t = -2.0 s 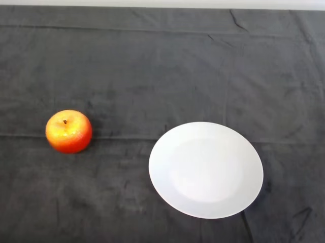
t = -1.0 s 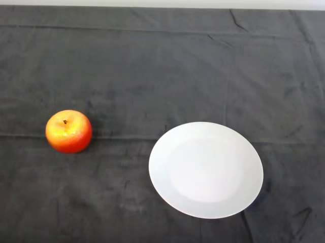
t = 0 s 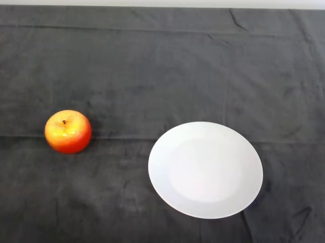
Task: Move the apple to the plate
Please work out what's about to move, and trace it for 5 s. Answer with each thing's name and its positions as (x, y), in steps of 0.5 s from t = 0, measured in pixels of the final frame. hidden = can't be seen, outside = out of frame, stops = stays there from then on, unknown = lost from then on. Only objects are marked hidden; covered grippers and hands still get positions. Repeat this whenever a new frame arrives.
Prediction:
red and yellow apple: (69, 132) (69, 132) (69, 132) (69, 132) (69, 133) (71, 126) (97, 90) (140, 97) (183, 118) (197, 144) (193, 152)
robot's left hand: outside outside (30, 113) (61, 121) (69, 119) (84, 129) (112, 97) (152, 104) (192, 127) (205, 154) (203, 141)

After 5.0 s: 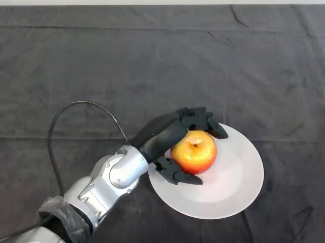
robot's left hand: (203, 141) (191, 143) (145, 106) (118, 90) (87, 82) (35, 73) outside outside outside outside outside

